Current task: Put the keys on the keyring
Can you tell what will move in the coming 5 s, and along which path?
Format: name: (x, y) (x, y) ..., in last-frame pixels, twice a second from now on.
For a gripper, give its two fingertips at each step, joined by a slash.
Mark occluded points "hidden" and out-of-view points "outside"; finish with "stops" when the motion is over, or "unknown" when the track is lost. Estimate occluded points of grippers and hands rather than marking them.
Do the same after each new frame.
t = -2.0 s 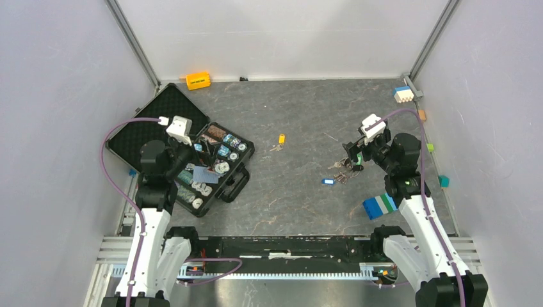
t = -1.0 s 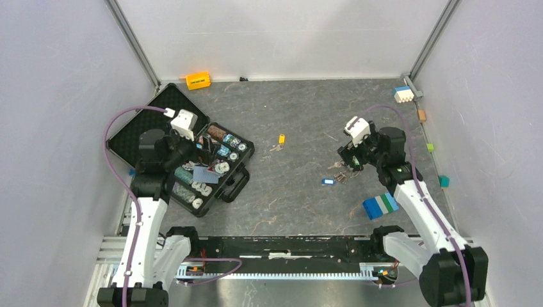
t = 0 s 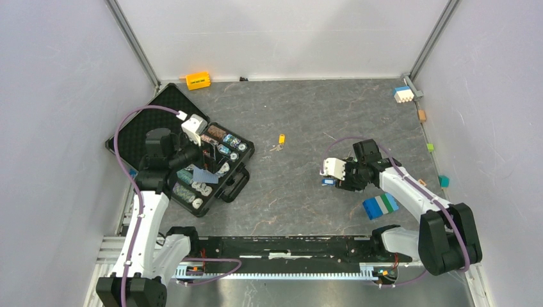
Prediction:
robot's right gripper: (349, 187)/(351, 174) (345, 187)/(344, 177) (340, 176)/(340, 176) (339, 176)/(339, 173) (344, 180)/(343, 178) stops

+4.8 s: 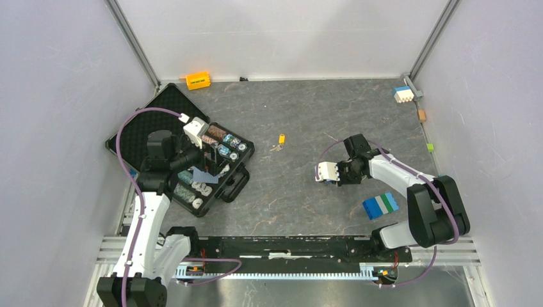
keyring with blue and green tagged keys: (340, 178) (339, 178) (325, 179) (313, 182) (300, 183) (302, 189) (303, 192) (302, 192) (301, 192) stops
robot's left gripper: (213, 147)/(231, 158) (213, 147)/(231, 158) (223, 145)/(238, 158) (279, 145)/(283, 155) (296, 164)/(296, 172) (299, 173)/(298, 177) (299, 173)/(298, 181) (301, 175)/(301, 178) (300, 175)/(300, 175) (299, 172)/(299, 172) (299, 171)/(299, 171)
robot's right gripper: (345, 181)/(344, 178) (342, 178)/(342, 178) (330, 171)/(330, 171) (309, 164)/(309, 164) (299, 167)/(299, 167) (300, 175)/(300, 175) (300, 176)/(300, 176) (300, 176)/(300, 176) (300, 174)/(300, 174) (299, 171)/(299, 168) (299, 169)/(299, 167)

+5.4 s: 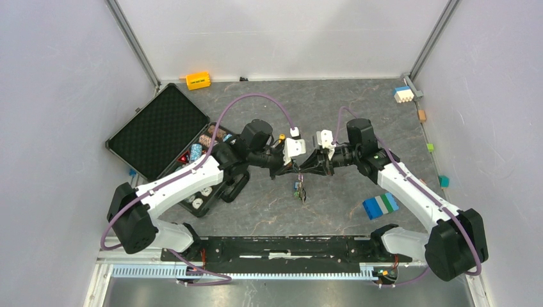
robot's left gripper: (300, 171)/(300, 171) (300, 173)/(300, 173) (300, 173)/(300, 173) (300, 174)/(300, 174) (300, 174)/(300, 174) (300, 174)/(300, 174) (300, 174)/(300, 174) (300, 174)/(300, 174) (300, 174)/(300, 174) (297, 158)/(299, 179) (270, 132)/(279, 151)

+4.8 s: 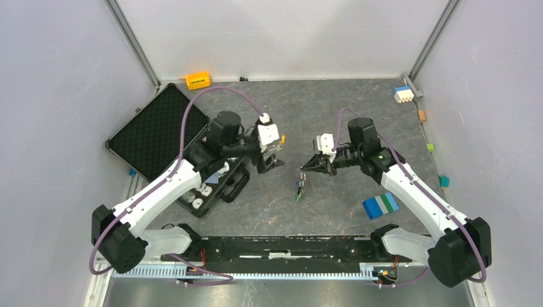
key with yellow tag: (280, 142) (280, 142) hidden hidden hidden hidden hidden (284, 147) (281, 164) (280, 176) hidden
robot's left gripper: (279, 138)/(285, 162) (272, 138)/(282, 152) (280, 143)/(286, 159) (281, 134)/(291, 143) (280, 142)/(288, 149) (281, 142)/(286, 147) (282, 144)/(284, 146) (284, 146)/(284, 146) (277, 177)/(277, 177) (277, 181)/(277, 181) (275, 178)/(277, 184)
robot's right gripper: (302, 168)/(302, 168) (305, 173)/(305, 173) (307, 183)/(307, 183) (309, 172)/(309, 172) stops

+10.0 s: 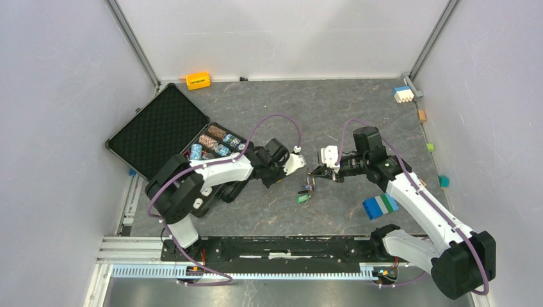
keyring with blue and green tagged keys: (306, 189) (306, 189) (306, 189) (307, 188) (306, 186) (297, 181) (293, 180) (291, 177) stops
key with yellow tag: (278, 180) hidden hidden (281, 178) (288, 169) (290, 168) hidden hidden hidden hidden hidden
robot's left gripper: (274, 179)/(275, 182) (274, 180)/(275, 182) (275, 181)/(275, 181) (277, 183)/(277, 183) (286, 168)/(286, 168) (287, 166)/(287, 166) (285, 159)/(285, 159) stops
robot's right gripper: (310, 174)/(310, 174) (310, 174)/(310, 174) (310, 174)/(310, 174) (310, 174)/(310, 174) (309, 172)/(309, 172) (300, 164)/(300, 164) (294, 162)/(294, 162) (292, 157)/(292, 157) stops

